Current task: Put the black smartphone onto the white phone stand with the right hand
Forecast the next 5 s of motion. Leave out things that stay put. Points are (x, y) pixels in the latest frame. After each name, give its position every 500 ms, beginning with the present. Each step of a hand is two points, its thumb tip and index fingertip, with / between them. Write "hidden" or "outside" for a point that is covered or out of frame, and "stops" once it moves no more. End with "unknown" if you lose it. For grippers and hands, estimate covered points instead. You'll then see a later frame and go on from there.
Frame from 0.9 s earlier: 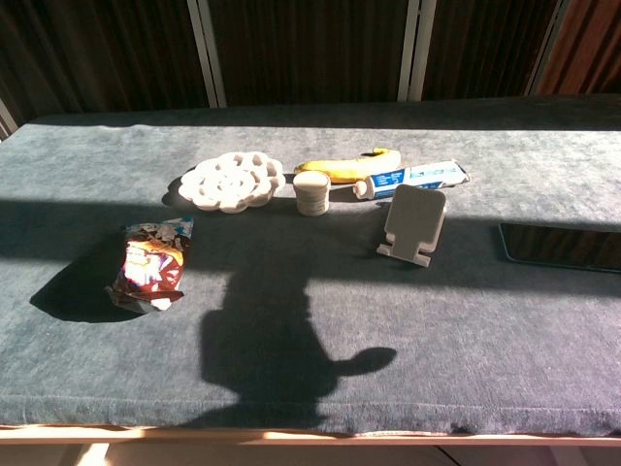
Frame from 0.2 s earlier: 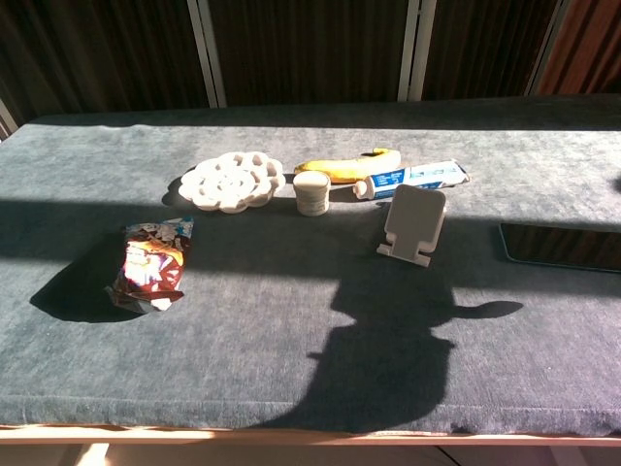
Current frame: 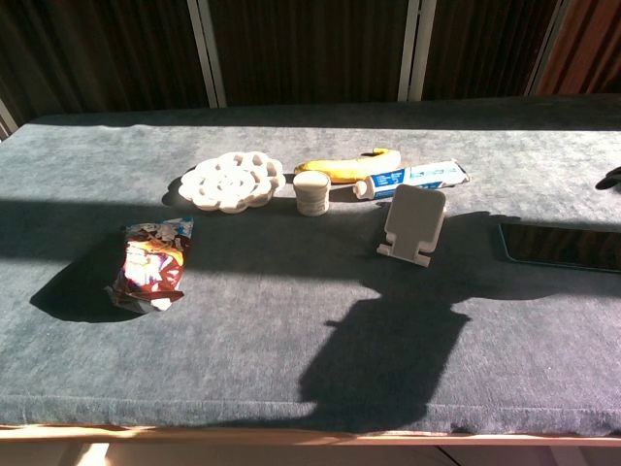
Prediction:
black smartphone: (570, 247) (570, 247) (570, 247) (567, 246) (563, 248) (561, 252) (558, 251) (561, 233) (567, 204) (561, 178) (501, 163)
right robot hand: (619, 235)/(597, 186) (607, 273)/(582, 221) (597, 275)/(578, 229) (591, 273)/(574, 229) (586, 276)/(570, 231) (585, 280)/(570, 234) (582, 279)/(567, 231) (593, 258)/(571, 208) (609, 222)/(577, 172) (608, 183)/(565, 143) (546, 160)/(491, 131)

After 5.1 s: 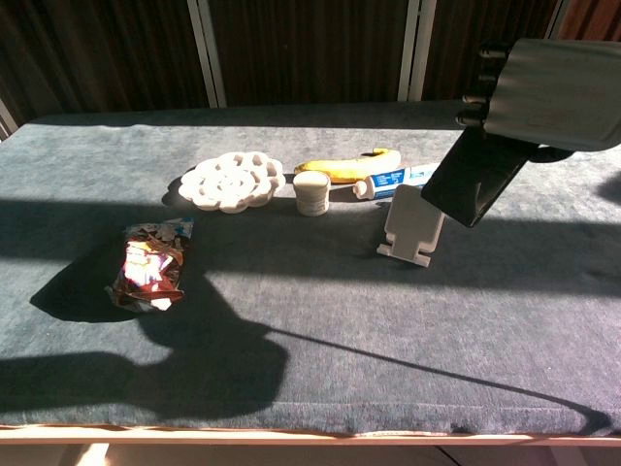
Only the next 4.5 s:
black smartphone: (487, 160) (445, 165) (427, 186) (421, 196) (424, 198) stops
right robot hand: (531, 156)/(475, 129) (485, 155)/(423, 143) (463, 177)/(399, 169) (457, 186)/(394, 179) (459, 189)/(397, 181) (464, 187)/(397, 179) (463, 185)/(388, 176) (464, 183)/(367, 170) (468, 187)/(363, 150) (591, 154)/(555, 86)

